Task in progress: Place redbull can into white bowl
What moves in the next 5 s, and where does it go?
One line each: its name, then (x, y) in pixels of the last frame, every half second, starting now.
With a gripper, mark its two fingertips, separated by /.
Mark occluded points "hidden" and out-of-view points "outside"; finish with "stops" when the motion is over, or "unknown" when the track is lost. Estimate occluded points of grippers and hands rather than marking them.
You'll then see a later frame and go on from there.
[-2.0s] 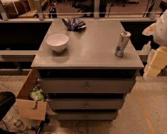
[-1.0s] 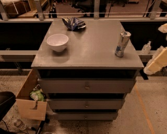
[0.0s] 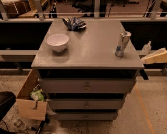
redbull can: (123, 44) (123, 44) (123, 44) (123, 44) (123, 44) (123, 44) (123, 44) (123, 44) (122, 44) (121, 40) (118, 31)
robot gripper: (142, 60)/(166, 27) (140, 56)/(166, 25) (135, 53)/(163, 26) (129, 51)/(156, 27) (123, 49)/(148, 29) (118, 47)/(139, 31) (114, 47)/(131, 35) (116, 43)/(125, 37) (116, 41)/(124, 37) (115, 38)/(122, 34) (111, 29)/(120, 25)

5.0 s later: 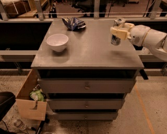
redbull can: (118, 31) (108, 16) (90, 11) (72, 11) (60, 16) (52, 21) (50, 26) (55, 27) (59, 29) (61, 31) (60, 31)
robot gripper: (111, 29)/(120, 25) (102, 14)/(110, 9) (83, 9)/(91, 4) (65, 9)/(73, 4) (52, 14)/(60, 9) (44, 20)/(52, 15) (43, 25)/(50, 19) (49, 27)/(55, 20) (53, 29)/(59, 22) (56, 30)/(62, 24) (55, 30)/(61, 24)

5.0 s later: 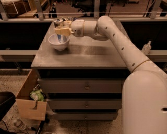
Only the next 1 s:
redbull can: (60, 31) (59, 33) (58, 36)
robot gripper: (55, 30)/(61, 24) (53, 33)/(60, 22) (52, 36)/(60, 21)

